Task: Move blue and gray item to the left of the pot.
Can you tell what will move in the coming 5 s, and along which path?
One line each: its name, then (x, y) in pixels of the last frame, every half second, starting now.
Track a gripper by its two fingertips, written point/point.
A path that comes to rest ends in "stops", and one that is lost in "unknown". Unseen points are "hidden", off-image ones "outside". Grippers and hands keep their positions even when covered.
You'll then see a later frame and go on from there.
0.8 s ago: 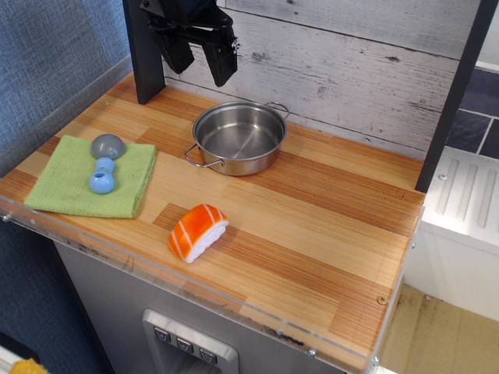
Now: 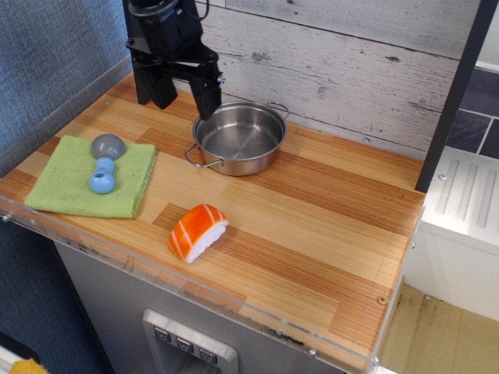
blue and gray toy scoop: (105, 162) (105, 162) (105, 163) (110, 166) (115, 168) (117, 146) (128, 81) (152, 89) (173, 102) (180, 113) (180, 115)
black robot gripper: (164, 108)/(207, 118) (118, 128)/(165, 134) (90, 155)/(138, 156) (92, 174)/(128, 176) (96, 180)/(119, 183) (97, 156)/(120, 159) (107, 93)/(130, 95) (133, 100)/(155, 103) (156, 113)/(176, 116) (164, 122)/(184, 125) (161, 128)/(190, 131)

